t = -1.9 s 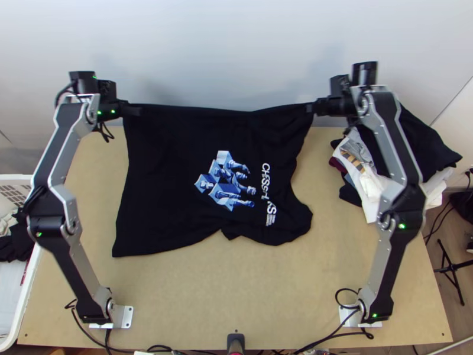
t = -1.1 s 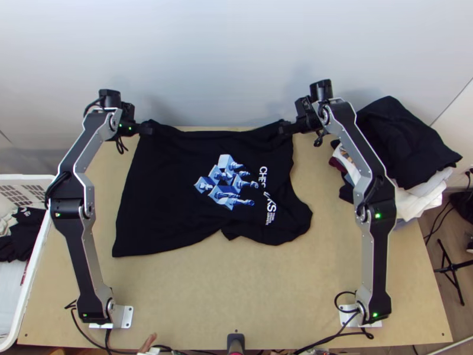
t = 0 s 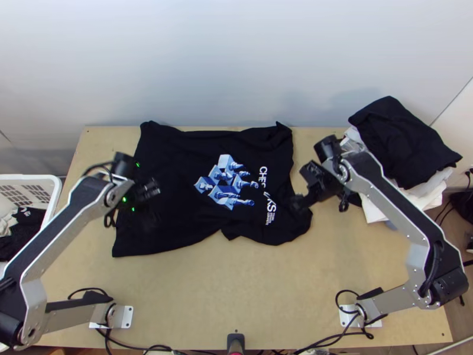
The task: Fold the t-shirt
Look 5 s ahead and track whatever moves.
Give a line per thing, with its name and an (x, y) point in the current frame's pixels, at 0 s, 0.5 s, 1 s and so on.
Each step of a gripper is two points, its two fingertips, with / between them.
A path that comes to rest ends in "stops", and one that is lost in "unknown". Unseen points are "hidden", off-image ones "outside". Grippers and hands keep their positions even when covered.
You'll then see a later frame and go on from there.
black t-shirt with chess print: (208, 185) (208, 185) (208, 185) (208, 185) (208, 185) (209, 185) (211, 186) (216, 192) (204, 212) (182, 240) (192, 237)
robot's left gripper: (150, 195)/(160, 216) (148, 217)/(153, 240) (144, 226)/(148, 248) (140, 231)/(142, 254) (138, 238)/(140, 260) (139, 241)/(141, 253) (136, 239)/(136, 239) (106, 199)/(106, 199) (51, 151)/(51, 151) (7, 144)/(7, 144) (110, 146)/(110, 146)
robot's right gripper: (289, 210)/(307, 198) (294, 231)/(311, 219) (296, 232)/(312, 222) (293, 232)/(310, 224) (294, 228)/(305, 222) (295, 226)/(301, 222) (298, 222)/(298, 222) (312, 201)/(312, 201) (340, 206)/(340, 206) (377, 213)/(377, 212) (317, 165)/(318, 165)

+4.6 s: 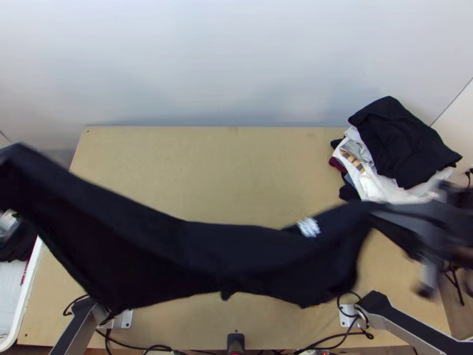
black t-shirt with chess print: (177, 246) (196, 235) (214, 225) (232, 214) (232, 215) (232, 218) (232, 222) stops
robot's left gripper: (20, 139)/(20, 139) (121, 147)/(121, 147) (147, 150)/(147, 150) (151, 154)/(151, 154) (148, 156)/(148, 156) (146, 173)/(146, 173) (144, 181)/(144, 181) (146, 193)/(146, 193) (134, 183)/(151, 197) (127, 189)/(145, 207) (146, 238)/(157, 263)
robot's right gripper: (356, 206)/(357, 205) (318, 159)/(318, 159) (314, 151)/(314, 151) (299, 153)/(300, 153) (303, 162)/(304, 162) (305, 182)/(305, 182) (310, 192)/(310, 192) (310, 197)/(312, 196) (306, 193)/(325, 188) (307, 210)/(328, 201) (308, 252)/(328, 240)

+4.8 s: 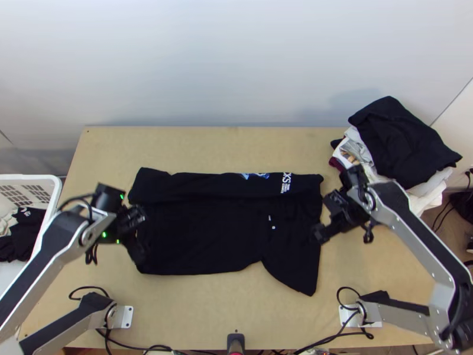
black t-shirt with chess print: (231, 225) (231, 225) (231, 225) (231, 225) (231, 224) (231, 223) (229, 213) (227, 203) (225, 199) stops
robot's left gripper: (139, 221)/(153, 244) (151, 248)/(158, 274) (154, 251)/(159, 275) (155, 252)/(160, 273) (154, 256)/(156, 263) (148, 257)/(148, 257) (137, 227)/(137, 227) (136, 198)/(136, 198) (141, 183)/(141, 183) (139, 169)/(151, 184) (117, 148)/(135, 162)
robot's right gripper: (308, 240)/(328, 228) (307, 260)/(326, 247) (303, 264)/(320, 253) (302, 259)/(313, 253) (307, 254)/(307, 254) (309, 254)/(309, 254) (314, 228)/(314, 228) (312, 201)/(312, 201) (309, 187)/(309, 187) (300, 185)/(314, 187) (297, 179)/(315, 178)

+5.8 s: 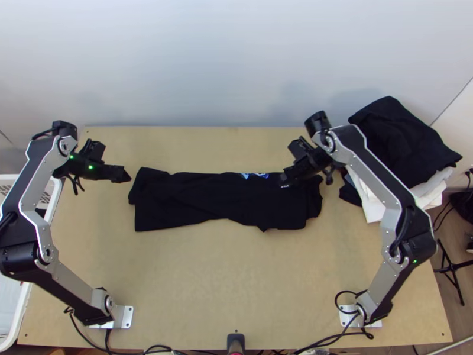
black t-shirt with chess print: (225, 199) (225, 199) (225, 199) (226, 199) (228, 199) (227, 199) (219, 198) (195, 196) (205, 195) (226, 196) (235, 194)
robot's left gripper: (113, 179)/(132, 181) (122, 189)/(139, 188) (127, 194)/(143, 193) (137, 198)/(152, 197) (153, 198)/(159, 197) (155, 194)/(155, 194) (141, 190)/(141, 189) (109, 187)/(109, 187) (145, 173)/(145, 173) (206, 173)/(207, 173) (248, 173)/(248, 173)
robot's right gripper: (277, 185)/(280, 184) (267, 188)/(267, 188) (263, 190)/(263, 190) (264, 191)/(264, 191) (263, 194)/(263, 194) (262, 194)/(265, 193) (264, 186)/(280, 181) (272, 185)/(289, 181) (277, 194)/(294, 190) (294, 202)/(312, 200) (310, 207)/(329, 208)

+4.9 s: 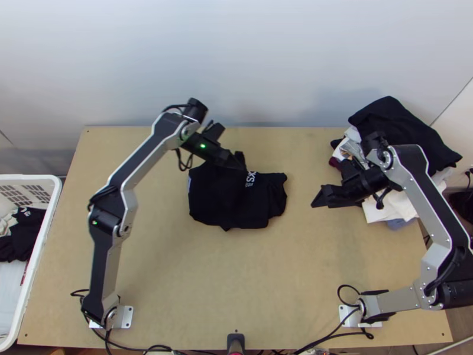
robot's left gripper: (243, 170)/(243, 170) (262, 182)/(262, 182) (266, 192)/(277, 196) (261, 177)/(270, 180) (252, 174)/(256, 174) (232, 169)/(238, 170) (220, 185)/(220, 185) (215, 194)/(215, 194) (216, 204)/(216, 204) (215, 206)/(215, 206) (216, 209)/(216, 209)
robot's right gripper: (308, 207)/(327, 207) (312, 206)/(331, 207) (312, 204)/(331, 206) (312, 204)/(331, 205) (314, 204)/(333, 205) (306, 209)/(323, 207) (285, 189)/(288, 188) (262, 185)/(264, 184) (232, 196)/(234, 195) (248, 179)/(250, 177) (285, 160)/(288, 159)

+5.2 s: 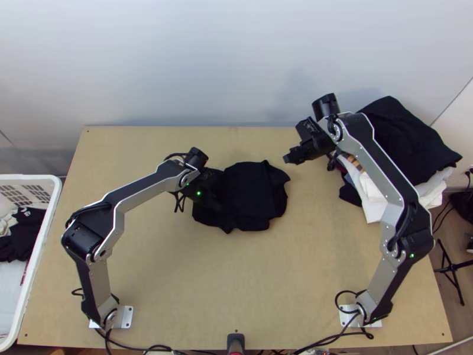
black t-shirt with chess print: (239, 196) (239, 196) (239, 196) (239, 196) (239, 196) (243, 189) (269, 156) (321, 113) (365, 90) (393, 84) (403, 104)
robot's left gripper: (216, 210)/(216, 210) (208, 196)/(223, 208) (190, 181)/(207, 192) (180, 182)/(198, 191) (176, 187)/(194, 196) (172, 187)/(190, 195) (166, 191)/(184, 199) (161, 200)/(179, 209) (159, 214)/(177, 223) (159, 221)/(177, 229) (164, 223)/(181, 232)
robot's right gripper: (285, 162)/(288, 160) (277, 181)/(296, 177) (272, 188)/(289, 187) (265, 191)/(282, 191) (255, 196)/(269, 196) (258, 190)/(260, 190) (276, 145)/(278, 145) (318, 98)/(320, 99) (369, 73)/(370, 74) (401, 60)/(402, 61) (426, 90)/(427, 91)

